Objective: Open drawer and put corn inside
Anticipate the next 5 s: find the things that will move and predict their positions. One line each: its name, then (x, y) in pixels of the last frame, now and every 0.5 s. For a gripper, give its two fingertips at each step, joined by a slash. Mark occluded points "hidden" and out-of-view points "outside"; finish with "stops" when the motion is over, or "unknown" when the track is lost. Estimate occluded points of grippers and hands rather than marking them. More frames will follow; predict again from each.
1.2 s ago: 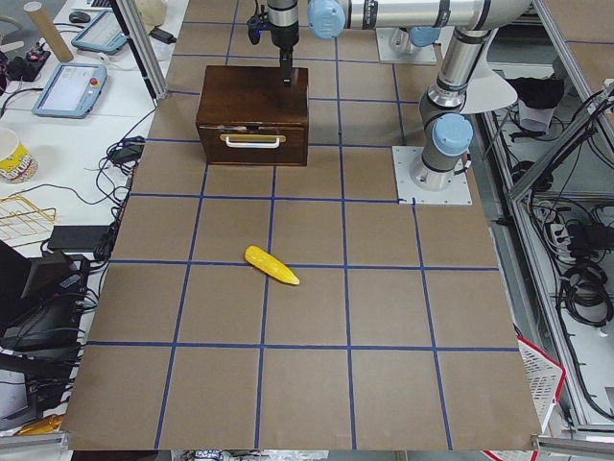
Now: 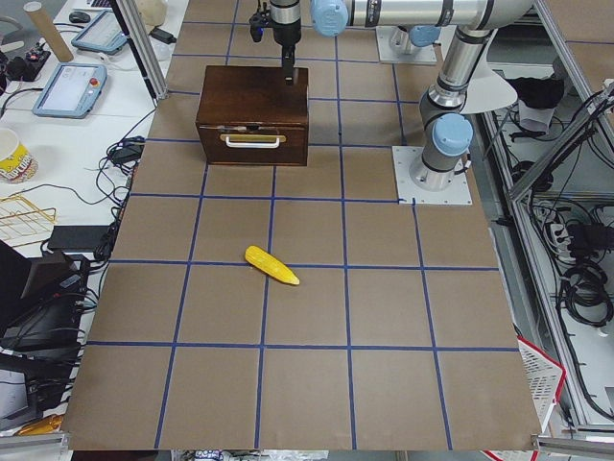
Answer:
robot's left gripper: (290, 85)/(292, 66) (294, 83)/(295, 64) (294, 84)/(295, 65) (293, 84)/(294, 65) (293, 85)/(294, 66) (291, 86)/(292, 67) (285, 94)/(284, 74) (276, 109)/(273, 87) (263, 135)/(263, 110) (254, 156)/(257, 130) (246, 164)/(250, 138)

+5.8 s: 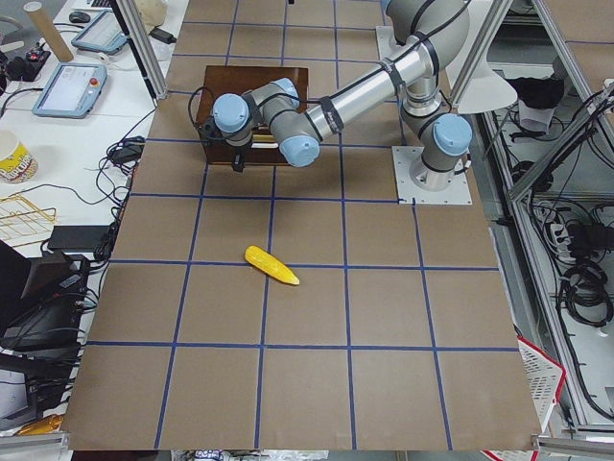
wooden drawer with white handle: (252, 143) (252, 143) (252, 143) (252, 143) (252, 143) (252, 144) (252, 147) (251, 149) (251, 152) (250, 155) (250, 157)
robot's left gripper: (243, 165)/(248, 139) (246, 166)/(250, 139) (247, 168)/(251, 142) (248, 169)/(253, 143) (249, 170)/(254, 144) (248, 173)/(253, 147) (247, 180)/(253, 154) (246, 184)/(252, 157) (245, 188)/(251, 161) (243, 196)/(251, 170) (241, 202)/(249, 175)

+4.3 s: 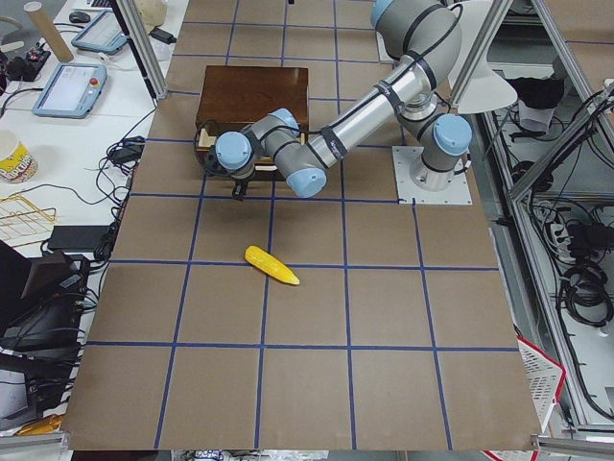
robot's left gripper: (244, 192)/(251, 166) (242, 199)/(249, 173) (241, 207)/(249, 181) (240, 209)/(248, 183) (238, 207)/(246, 181) (237, 212)/(245, 185) (244, 229)/(253, 201) (250, 248)/(265, 222) (255, 262)/(273, 239) (260, 268)/(278, 245) (260, 273)/(277, 251)

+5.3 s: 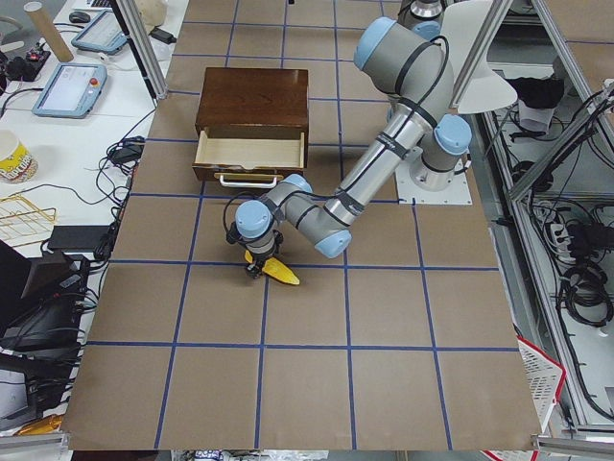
yellow corn cob: (271, 265) (263, 257) (255, 248) (250, 225) (248, 188) (245, 151) (245, 139) (247, 145) (248, 150) stops
robot's left gripper: (260, 273)/(275, 252) (262, 267)/(269, 258) (248, 255)/(254, 249) (243, 233)/(248, 227) (238, 188)/(242, 181) (238, 152)/(241, 146) (242, 141)/(244, 134) (247, 149)/(248, 142) (243, 156)/(243, 150) stops

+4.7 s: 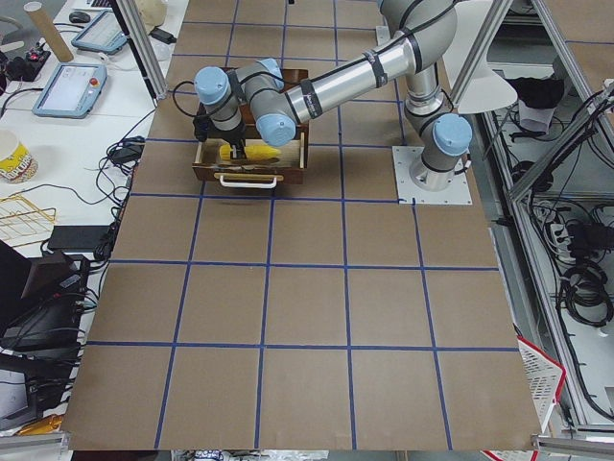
robot's left gripper: (245, 158)/(245, 151) (242, 162)/(243, 144) (239, 156)/(241, 132) (240, 123)/(242, 100) (257, 84)/(259, 63) (272, 73)/(273, 53) (282, 79)/(282, 61) (284, 82)/(284, 64) (282, 83)/(282, 65) (279, 82)/(280, 64) (278, 79)/(280, 62)

